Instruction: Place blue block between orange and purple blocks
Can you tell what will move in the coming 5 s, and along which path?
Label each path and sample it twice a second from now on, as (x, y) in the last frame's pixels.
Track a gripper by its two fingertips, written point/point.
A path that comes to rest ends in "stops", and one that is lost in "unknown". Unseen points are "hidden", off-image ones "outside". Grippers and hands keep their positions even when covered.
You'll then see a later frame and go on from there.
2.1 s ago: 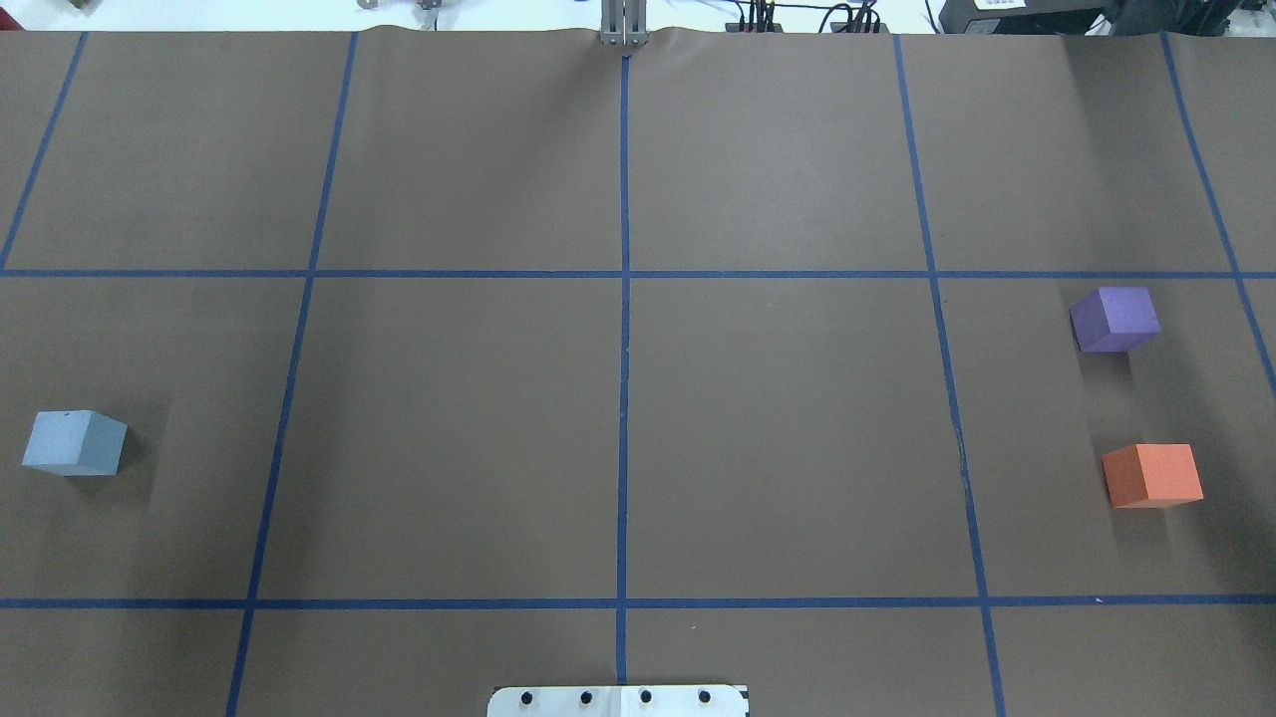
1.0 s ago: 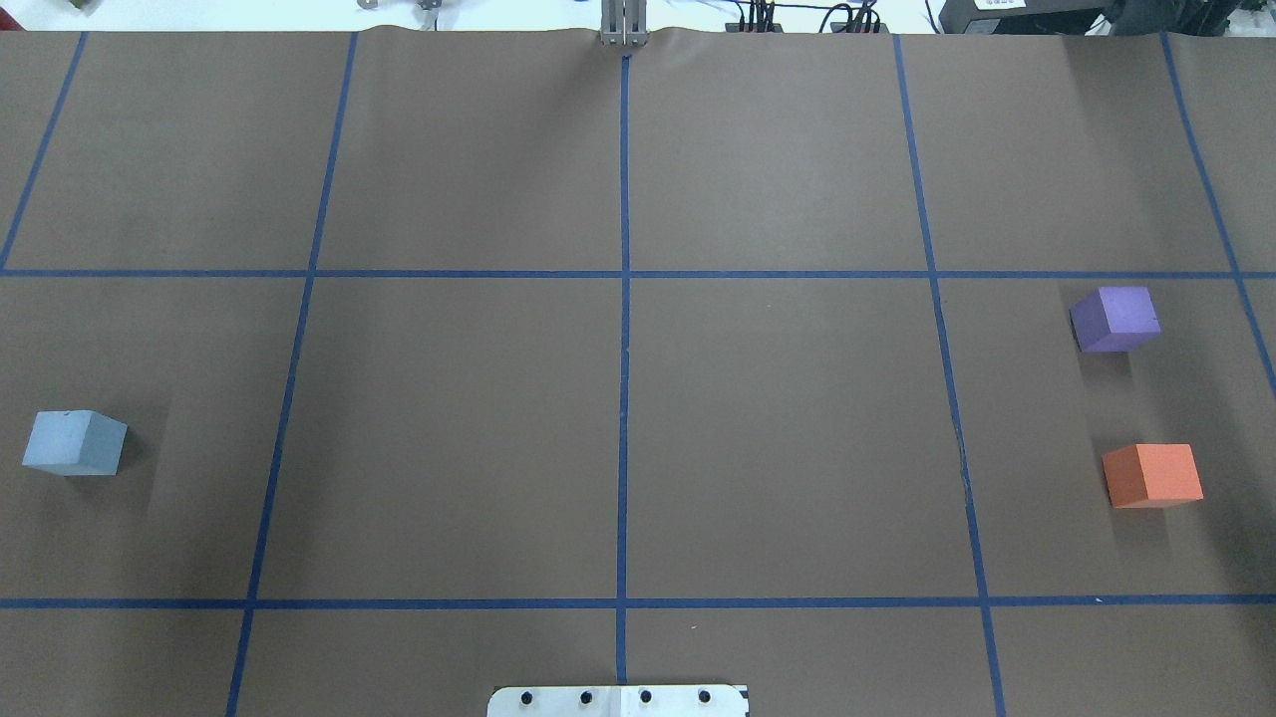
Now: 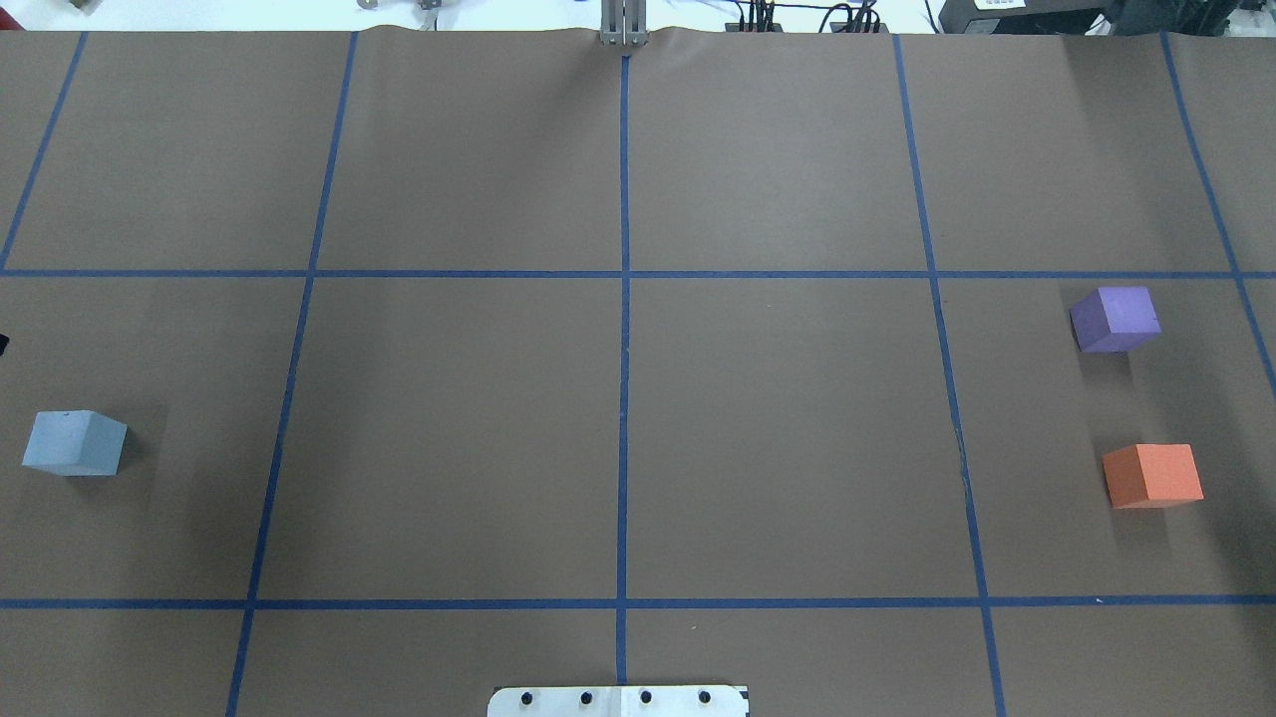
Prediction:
light blue block: (76, 442) (76, 442) (76, 442) (76, 442) (101, 437) (229, 393) (546, 411) (718, 405) (794, 400) hidden hidden
robot's left gripper: outside/(3, 351) (23, 416)/(99, 419) (22, 443)/(99, 446) (38, 459)/(115, 461) (67, 463)/(121, 462) (208, 420)/(257, 414) (524, 433)/(572, 424) (703, 424)/(752, 416) (778, 426)/(824, 421) (787, 423)/(861, 420) (781, 384)/(864, 378)
robot's right gripper: outside outside outside outside outside outside outside outside outside (1239, 365)/outside (1121, 359)/(1181, 351)

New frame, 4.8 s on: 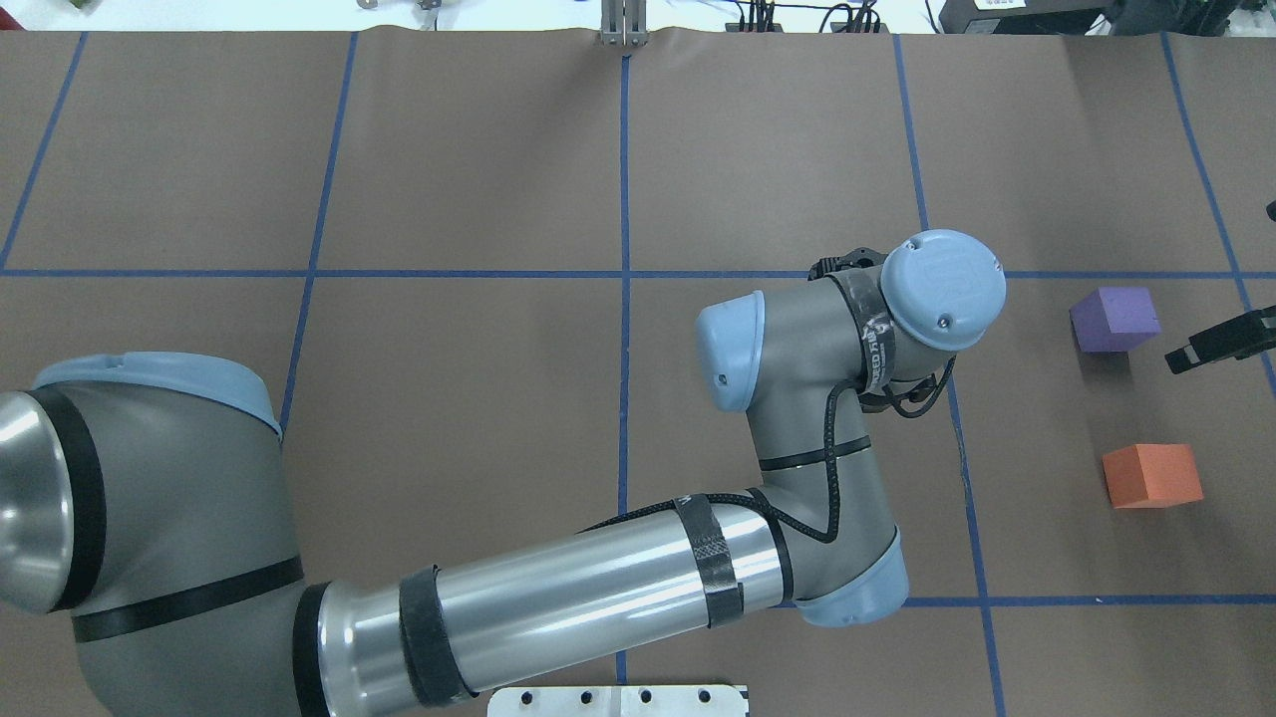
light blue block: hidden (813, 402) (813, 402) (813, 402) (813, 402) (813, 402) (813, 402) (813, 402) (807, 405) (877, 360) (981, 360)
robot's left gripper: (792, 405)/(871, 401) (721, 336)/(807, 324) (546, 285)/(629, 273) (494, 278)/(576, 266) stops
robot's right gripper: (1172, 364)/(1231, 351) (1014, 351)/(1077, 347) (873, 369)/(939, 362) (813, 398)/(875, 383) (781, 399)/(844, 383) (783, 396)/(846, 377) (784, 408)/(846, 385) (782, 418)/(843, 394) (780, 416)/(835, 393) (838, 372)/(883, 358) (1083, 343)/(1135, 344)

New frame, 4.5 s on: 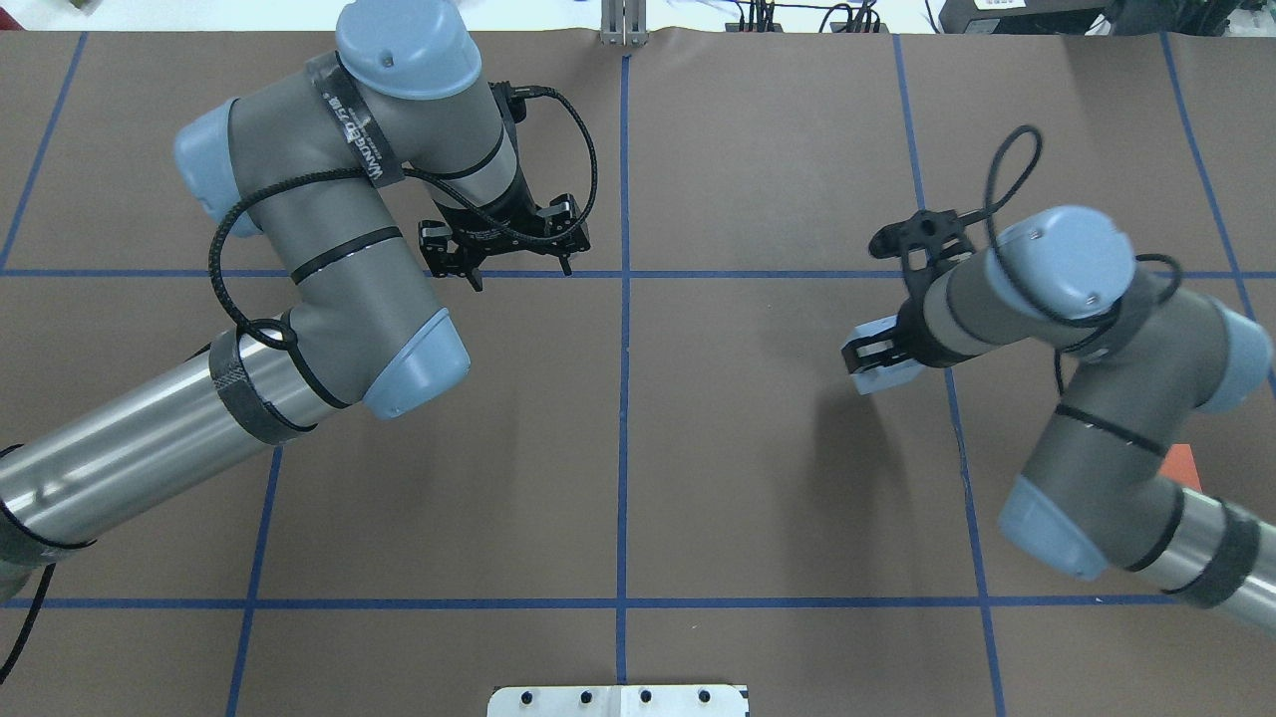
light blue block: (885, 354) (990, 361) (1095, 368) (1170, 376) (1152, 392) (1136, 396) stops
robot's left gripper: (484, 282)/(565, 269) (489, 280)/(571, 266) (495, 279)/(577, 262) (497, 280)/(579, 261) (497, 279)/(579, 260) (497, 279)/(579, 260) (498, 279)/(580, 260) (498, 279)/(580, 258) (496, 278)/(579, 258) (437, 288)/(526, 267) (194, 280)/(289, 280)
robot's right gripper: (858, 364)/(904, 352) (1099, 346)/(1151, 348) (1151, 371)/(1200, 377) (1141, 376)/(1189, 381) (1121, 395)/(1169, 397) (1110, 398)/(1157, 399) (1102, 393)/(1148, 394) (1096, 391)/(1158, 392) (1109, 381)/(1181, 383) (1207, 355)/outside outside

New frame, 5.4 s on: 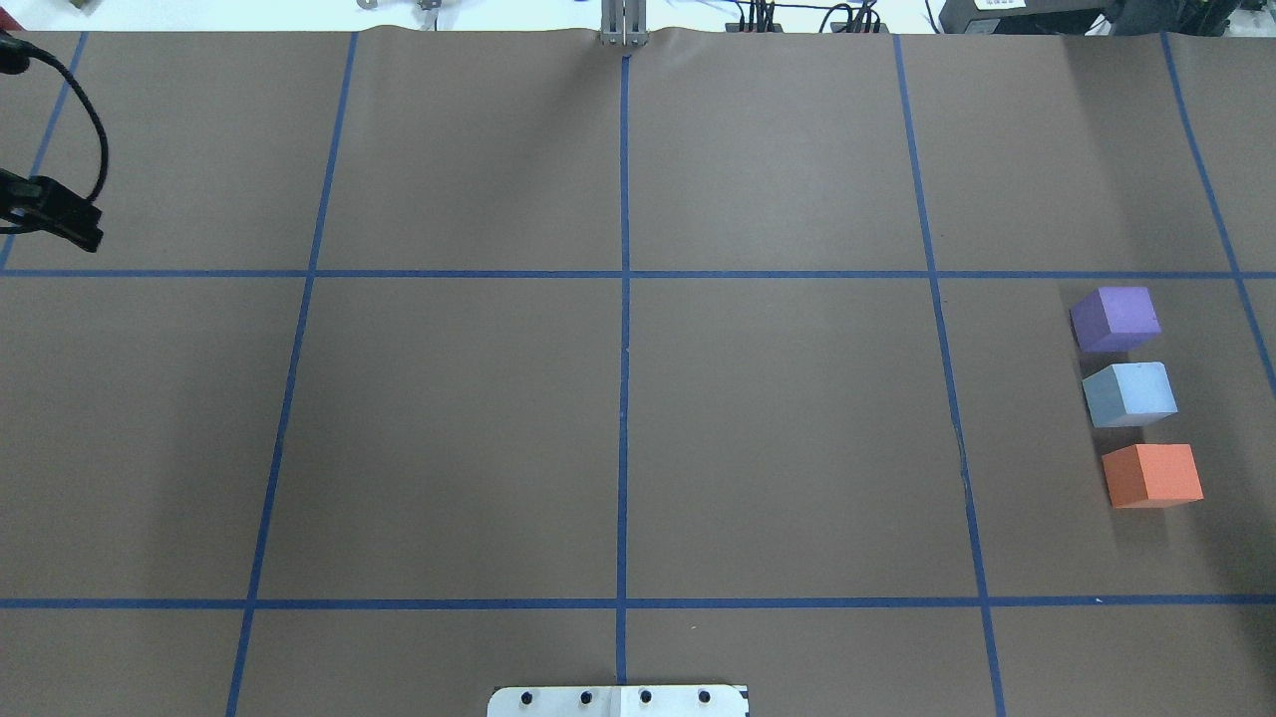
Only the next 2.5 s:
robot's left gripper: outside/(93, 242) outside outside outside outside outside

